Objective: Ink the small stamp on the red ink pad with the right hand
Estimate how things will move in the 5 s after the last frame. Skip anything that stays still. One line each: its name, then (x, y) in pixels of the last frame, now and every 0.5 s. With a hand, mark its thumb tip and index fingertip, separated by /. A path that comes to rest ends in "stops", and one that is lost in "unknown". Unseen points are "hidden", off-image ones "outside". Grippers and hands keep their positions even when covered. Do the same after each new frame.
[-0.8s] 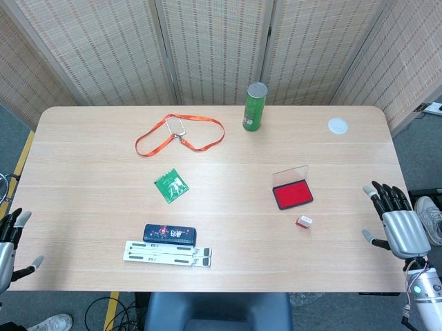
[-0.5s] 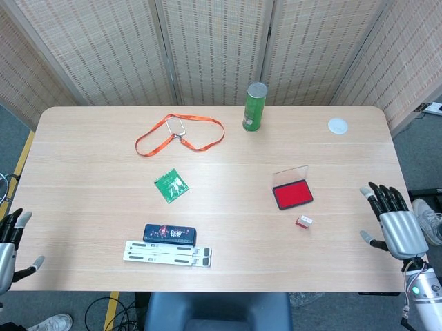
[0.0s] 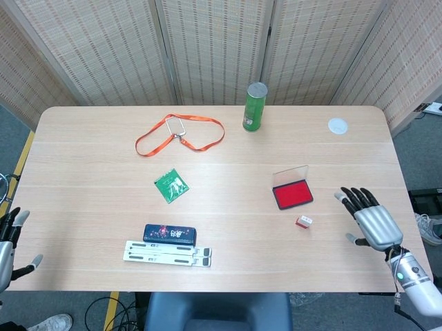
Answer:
small red and white stamp: (304, 222) (304, 222) (304, 222) (304, 222) (304, 222) (303, 222) (303, 222) (302, 221) (301, 219) (307, 210) (310, 201)
right robot hand: (347, 235)/(336, 194) (329, 228)/(302, 199) (309, 223)/(293, 208) (306, 223)/(288, 210) (306, 223)/(288, 209) (305, 223)/(289, 211) (305, 223)/(291, 213) (305, 224)/(294, 212) (307, 224)/(297, 211) (311, 216)/(301, 203) (313, 205)/(303, 194)

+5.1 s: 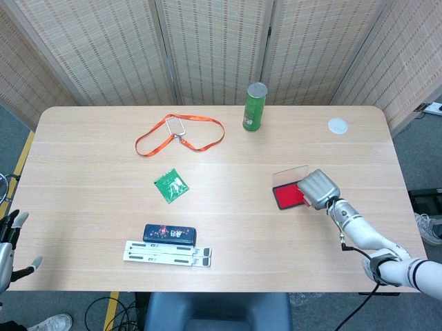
small red and white stamp: (309, 199) (302, 195) hidden hidden hidden (297, 220) (295, 222) (295, 222) (299, 224) stops
right robot hand: (313, 203)/(303, 193) (305, 199)/(294, 190) (303, 200)/(293, 190) (304, 201)/(293, 192) (304, 214)/(293, 203) (301, 225)/(290, 214) (299, 225)/(288, 216) (300, 226)/(289, 216) (304, 230)/(289, 216) (309, 232)/(285, 205) (325, 228)/(302, 189)

